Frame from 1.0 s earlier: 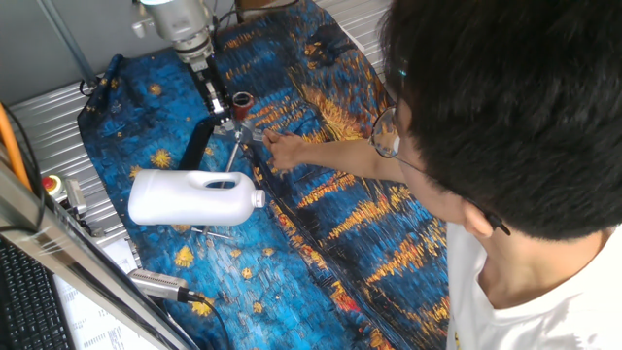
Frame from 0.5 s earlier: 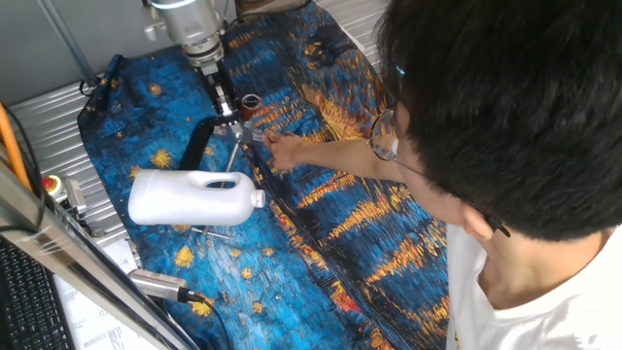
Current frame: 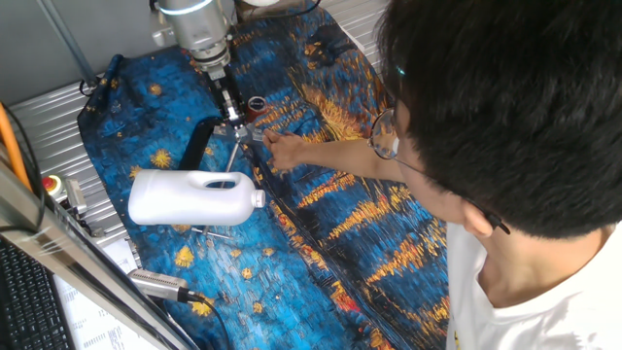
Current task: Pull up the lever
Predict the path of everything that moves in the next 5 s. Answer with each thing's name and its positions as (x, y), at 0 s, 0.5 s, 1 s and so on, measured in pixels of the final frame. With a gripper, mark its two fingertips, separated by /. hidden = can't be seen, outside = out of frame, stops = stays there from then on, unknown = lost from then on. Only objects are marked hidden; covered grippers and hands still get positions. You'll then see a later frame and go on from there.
lever with red-brown handle: (254, 112) (254, 112) (254, 112) (254, 112) (254, 112) (254, 112) (257, 113) (262, 115) (266, 117) (268, 118) (270, 119)
gripper: (243, 133)/(243, 133) (233, 128)/(233, 128) (218, 119)/(218, 119) (229, 119)/(229, 119) (231, 121)/(230, 116) (237, 117)/(236, 112) (245, 112)/(245, 112) (249, 119)/(249, 119) (251, 118)/(251, 118) (257, 121)/(257, 121) (257, 121)/(257, 121)

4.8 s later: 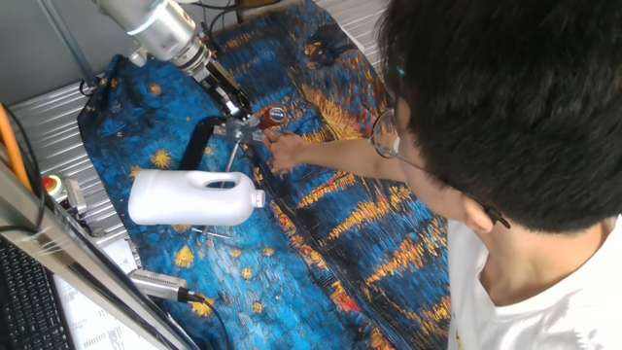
gripper: (257, 121)/(257, 121) (257, 121)/(257, 121) (258, 121)/(258, 121) (259, 120)/(259, 120) (260, 120)/(260, 120) (259, 121)/(259, 121) (247, 114)/(247, 114) (226, 112)/(226, 112) (215, 119)/(215, 119) stops

